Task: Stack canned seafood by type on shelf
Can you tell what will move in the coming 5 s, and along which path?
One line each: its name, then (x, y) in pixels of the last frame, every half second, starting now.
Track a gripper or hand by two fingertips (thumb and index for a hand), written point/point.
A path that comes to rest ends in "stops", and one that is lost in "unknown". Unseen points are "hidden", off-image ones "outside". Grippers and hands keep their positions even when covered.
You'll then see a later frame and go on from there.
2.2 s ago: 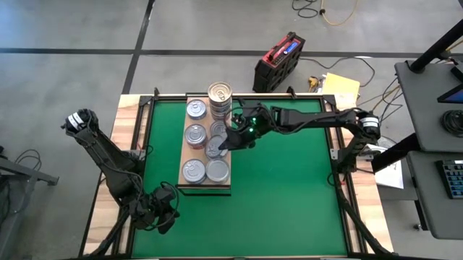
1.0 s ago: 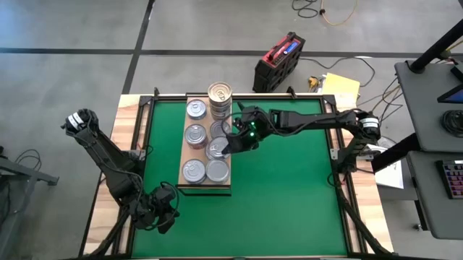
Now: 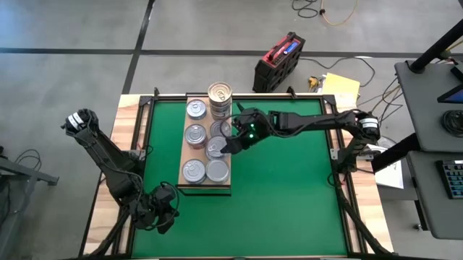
robot's left gripper: (179, 215)/(179, 215) (178, 215)/(178, 215) (179, 215)/(179, 215) (175, 226)/(175, 226) (169, 210)/(169, 210) (179, 166)/(179, 166) (189, 150)/(189, 150) (195, 138)/(195, 138) (201, 143)/(201, 143) (201, 147)/(201, 147) (201, 152)/(201, 152)
robot's right gripper: (221, 152)/(227, 149) (221, 152)/(227, 149) (232, 148)/(238, 145) (232, 139)/(234, 137) (233, 138)/(233, 137) (233, 136)/(233, 136) (238, 129)/(238, 129) (243, 121)/(243, 120) stops

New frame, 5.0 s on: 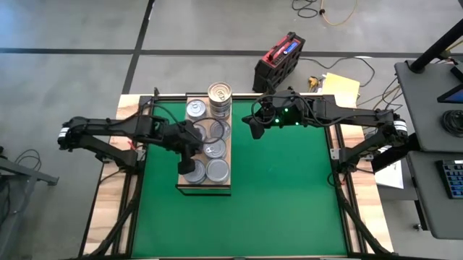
human hand: outside outside outside outside outside (72, 83)/(61, 76) (131, 26)/(132, 23) outside outside outside outside
robot's left gripper: (201, 152)/(201, 152) (205, 154)/(205, 154) (206, 153)/(206, 153) (205, 152)/(205, 152) (199, 144)/(199, 144) (206, 150)/(206, 150) (182, 143)/(182, 143) (159, 143)/(159, 143) (151, 145)/(151, 145) (164, 152)/(164, 152) (174, 158)/(174, 158)
robot's right gripper: (242, 120)/(243, 119) (242, 119)/(243, 119) (242, 119)/(243, 119) (242, 119)/(243, 119) (242, 119)/(243, 119) (240, 121)/(240, 121) (273, 143)/(273, 143) (285, 149)/(285, 149) (289, 152)/(289, 152) (293, 147)/(293, 147) (290, 148)/(290, 148)

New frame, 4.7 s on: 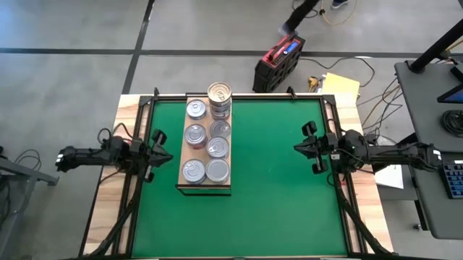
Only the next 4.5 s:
robot's right gripper: (292, 148)/(292, 147) (290, 148)/(290, 148) (290, 150)/(290, 150) (292, 159)/(292, 158) stops

